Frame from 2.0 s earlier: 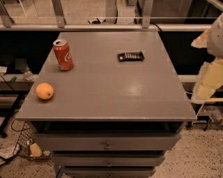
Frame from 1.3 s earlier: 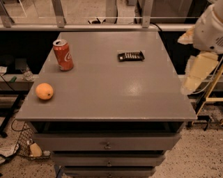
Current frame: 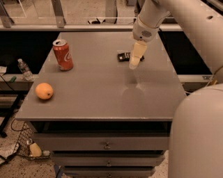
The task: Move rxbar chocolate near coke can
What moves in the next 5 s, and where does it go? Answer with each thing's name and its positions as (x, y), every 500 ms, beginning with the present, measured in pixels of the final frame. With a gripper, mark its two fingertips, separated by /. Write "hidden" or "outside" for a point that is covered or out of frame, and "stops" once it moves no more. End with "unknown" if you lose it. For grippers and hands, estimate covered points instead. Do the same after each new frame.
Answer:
black rxbar chocolate bar: (131, 57) (131, 57) (131, 57) (131, 57) (131, 57) (129, 57) (125, 49) (117, 47) (105, 62) (103, 64) (98, 65)
robot gripper with yellow fingers: (132, 67)/(132, 39) (129, 68)/(130, 43) (129, 68)/(131, 46) (130, 68)/(132, 48) (130, 65)/(131, 51) (128, 61)/(129, 53) (125, 53)/(125, 45) (117, 51)/(117, 42) (105, 65)/(105, 57) (103, 67)/(103, 59) (98, 68)/(98, 60)

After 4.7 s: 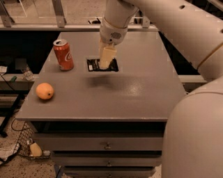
black rxbar chocolate bar: (102, 65) (95, 65) (88, 65) (85, 67) (82, 68) (80, 69) stops
robot gripper with yellow fingers: (103, 68)/(103, 60) (95, 68)/(96, 60) (88, 68)/(89, 60) (85, 70)/(86, 62) (82, 71)/(83, 63) (80, 72)/(81, 64) (79, 72)/(80, 64) (79, 74)/(80, 60) (85, 76)/(84, 52) (96, 72)/(95, 45) (116, 67)/(116, 35)

